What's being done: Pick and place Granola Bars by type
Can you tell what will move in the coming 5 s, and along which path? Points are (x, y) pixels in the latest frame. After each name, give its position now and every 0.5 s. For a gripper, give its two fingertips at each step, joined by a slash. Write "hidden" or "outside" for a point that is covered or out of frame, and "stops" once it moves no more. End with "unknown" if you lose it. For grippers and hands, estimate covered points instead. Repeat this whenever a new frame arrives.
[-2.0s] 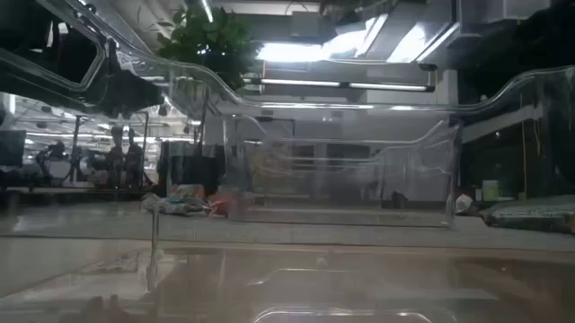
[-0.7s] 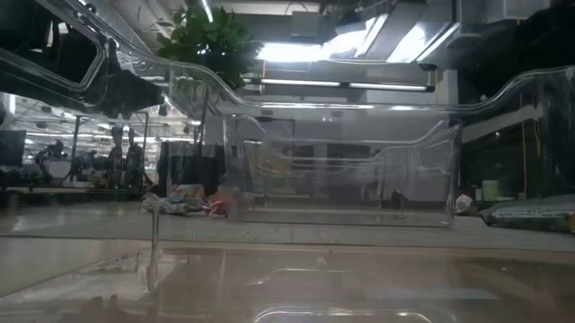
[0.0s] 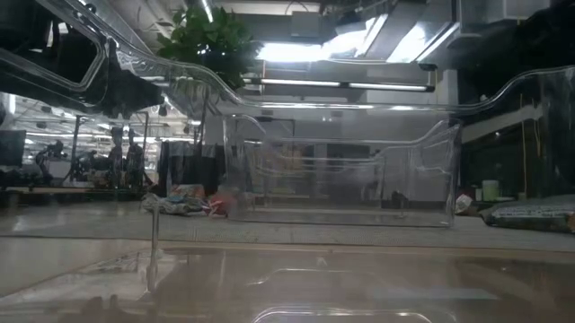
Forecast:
black robot gripper: (164, 100)/(162, 91) (164, 100)/(162, 91) (164, 100)/(162, 91) (124, 106)/(153, 88) outside outside outside outside (141, 188)/(168, 175) (152, 201)/(175, 191) (157, 208)/(176, 200)

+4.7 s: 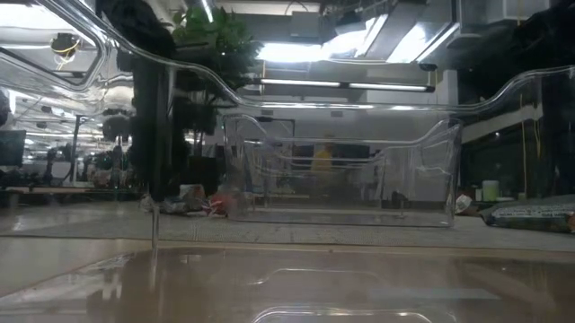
silver-green granola bar: (175, 205) (174, 204) (172, 203) (167, 176) (176, 69) hidden hidden hidden (315, 35) (328, 105) (325, 147)
black robot gripper: (156, 206)/(178, 197) (157, 209)/(175, 201) (159, 212)/(172, 205) (154, 188)/(165, 183) (151, 89)/(164, 80) outside outside outside (301, 50)/(312, 43) (318, 115)/(328, 107) (312, 151)/(322, 143)

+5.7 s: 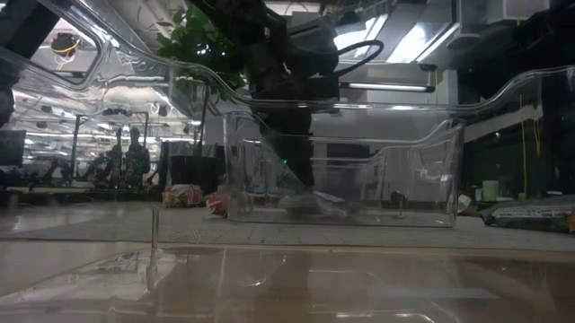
black robot gripper: (305, 201)/(313, 194) (310, 166)/(316, 163) (300, 106)/(306, 103) (273, 71)/(282, 68) (218, 73)/(236, 73) (190, 122)/(206, 117) (195, 151)/(210, 141) (200, 176)/(219, 165) (202, 191)/(224, 182) (203, 205)/(227, 197) (217, 209)/(228, 202)

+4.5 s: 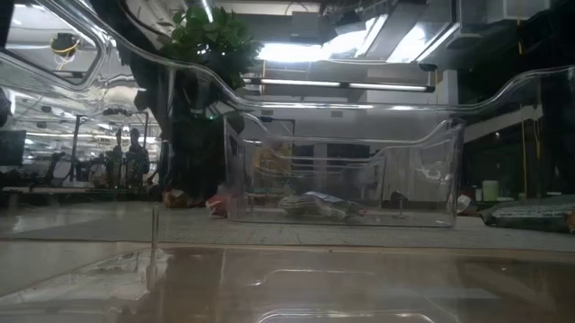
red and blue granola bar: (226, 203) (230, 197) (223, 177) (206, 122) hidden hidden hidden hidden hidden hidden hidden
black robot gripper: (203, 205)/(227, 197) (217, 209)/(228, 202) (211, 190)/(223, 183) (195, 133)/(209, 126) outside outside outside outside outside outside outside

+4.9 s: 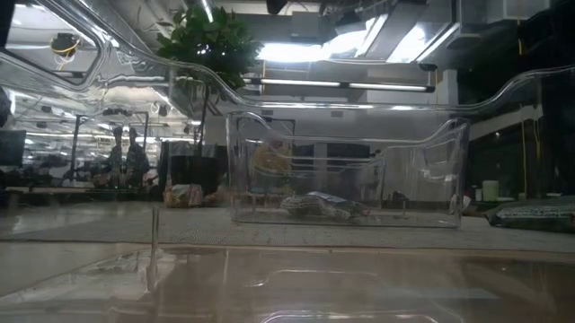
red and blue granola bar: hidden hidden (323, 90) (334, 114) (345, 139) (343, 161) (341, 183) (371, 204) (378, 208) stops
black robot gripper: outside outside (343, 93)/(336, 86) (357, 114)/(349, 108) (370, 135)/(362, 130) (366, 158)/(358, 153) (361, 180)/(355, 176) (362, 148)/(364, 143) (313, 109)/(320, 106) (276, 83)/(283, 77) outside

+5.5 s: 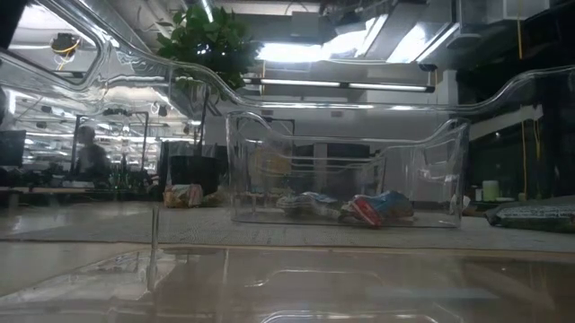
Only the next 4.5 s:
dark purple granola bar: hidden hidden hidden hidden hidden hidden (16, 187) (31, 123) hidden hidden

